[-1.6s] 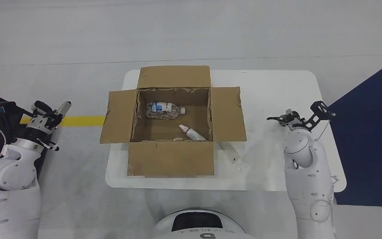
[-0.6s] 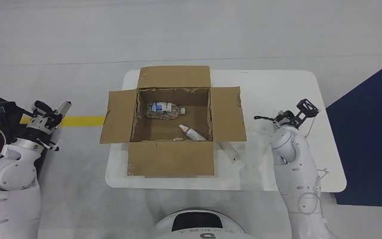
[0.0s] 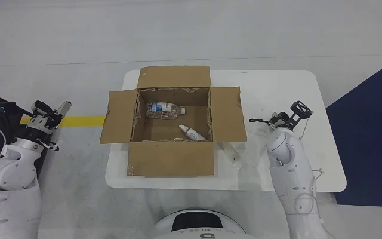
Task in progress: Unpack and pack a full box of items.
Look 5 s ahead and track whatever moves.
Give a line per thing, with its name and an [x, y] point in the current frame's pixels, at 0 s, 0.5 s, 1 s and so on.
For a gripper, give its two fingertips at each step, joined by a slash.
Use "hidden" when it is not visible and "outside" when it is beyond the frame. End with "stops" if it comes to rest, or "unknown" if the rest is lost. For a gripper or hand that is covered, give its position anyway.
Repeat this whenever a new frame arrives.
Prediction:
small white spray bottle: [193, 134] [193, 134] [193, 134] [193, 134] [193, 134] [193, 134] [193, 134] [193, 134] [193, 134] [191, 133] [180, 114]
robot's right gripper: [274, 111]/[289, 123] [264, 103]/[290, 123] [212, 101]/[237, 97] [208, 103]/[233, 98] [164, 121]/[190, 101] [164, 121]/[191, 101] [164, 115]/[193, 107] [169, 134]/[199, 125] [175, 135]/[201, 128] [183, 130]/[186, 129] [173, 113]/[177, 113]

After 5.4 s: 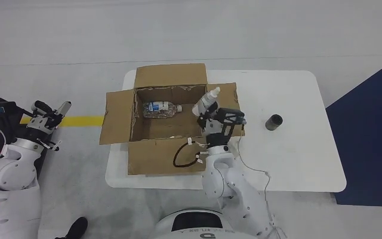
small white spray bottle: [205, 102] [269, 137] [286, 145] [286, 142] [281, 141] [276, 140] [272, 139] stops
robot's right gripper: [204, 100]/[208, 100] [270, 134]/[272, 137] [289, 142]/[290, 146] [285, 138]/[287, 142] [277, 130]/[281, 140] [272, 125]/[279, 139] [250, 114]/[266, 130] [183, 112]/[204, 98] [161, 110]/[185, 100] [155, 106]/[184, 98] [156, 115]/[184, 105]

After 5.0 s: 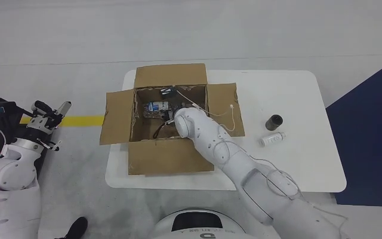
open cardboard box: [171, 118] [165, 124] [161, 127] [161, 127] [161, 127] [160, 125] [158, 122] [158, 118] stops
clear water bottle with blue label: [161, 109] [155, 116] [150, 119] [150, 119] [150, 119] [150, 117] [151, 113] [153, 108] stops
robot's right gripper: [156, 115]/[184, 105] [157, 124]/[175, 115] [160, 128]/[175, 118] [146, 127]/[171, 110] [142, 127]/[166, 106] [144, 128]/[165, 109] [157, 116]/[163, 112] [166, 102]/[166, 101] [155, 103]/[168, 98] [146, 110]/[160, 100] [168, 118]/[197, 97]

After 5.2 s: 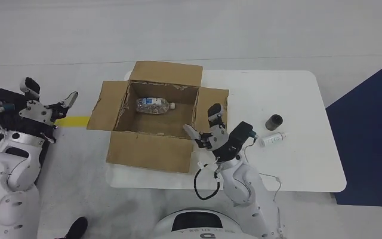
open cardboard box: [158, 115] [158, 115] [158, 115] [158, 115] [158, 115] [158, 115] [158, 115] [159, 115] [162, 113] [165, 110] [167, 109]
clear water bottle with blue label: [155, 106] [155, 106] [155, 106] [155, 106] [155, 106] [155, 106] [155, 106] [156, 105] [162, 105] [168, 106] [166, 102]
robot's left gripper: [28, 79]/[78, 94] [46, 72]/[96, 95] [139, 79]/[150, 117] [149, 83]/[160, 120] [138, 92]/[139, 124] [147, 90]/[145, 121] [158, 96]/[154, 125] [151, 94]/[150, 121] [156, 99]/[155, 112] [166, 94]/[166, 108] [162, 94]/[165, 110]
robot's right gripper: [182, 127]/[211, 104] [190, 129]/[217, 107] stops

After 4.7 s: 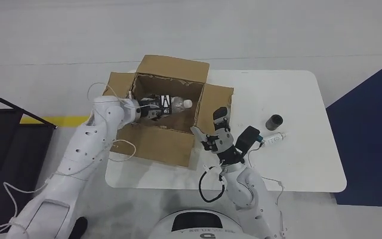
clear water bottle with blue label: [171, 106] [162, 99] [177, 109] [180, 112] [179, 111] [180, 112] [188, 111] [244, 121] [301, 131] [304, 134] [307, 137]
robot's left gripper: [168, 97]/[170, 112] [159, 92]/[163, 107] [178, 101]/[180, 118] [180, 106]/[178, 123] [178, 105]/[176, 121] [177, 106]/[175, 120] [167, 90]/[166, 121] [151, 80]/[154, 119] stops
robot's right gripper: [190, 129]/[217, 107] [190, 129]/[217, 107] [174, 112]/[206, 96] [166, 109]/[201, 93] [162, 110]/[196, 94] [168, 106]/[188, 96] [180, 107]/[201, 96] [273, 112]/[296, 116] [307, 123]/[327, 134] [298, 117]/[323, 135] [312, 126]/[329, 139]

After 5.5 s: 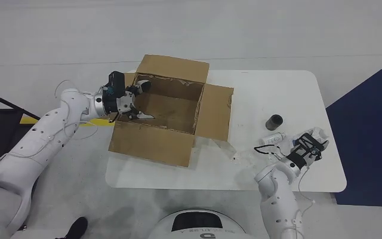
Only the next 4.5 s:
open cardboard box: [167, 109] [167, 109] [167, 109] [166, 110] [164, 114] [163, 117] [164, 121] [166, 125] [167, 128] [167, 128]
robot's left gripper: [150, 80]/[154, 119] [150, 80]/[154, 119] [150, 80]/[154, 119] [148, 85]/[154, 120] [164, 102]/[163, 137] [162, 106]/[159, 139] [171, 103]/[167, 138] [191, 114]/[181, 148] [178, 91]/[173, 130] [109, 72]/[128, 111]
robot's right gripper: [316, 131]/[326, 139] [300, 125]/[330, 146] [300, 125]/[343, 153] [288, 135]/[342, 162] stops

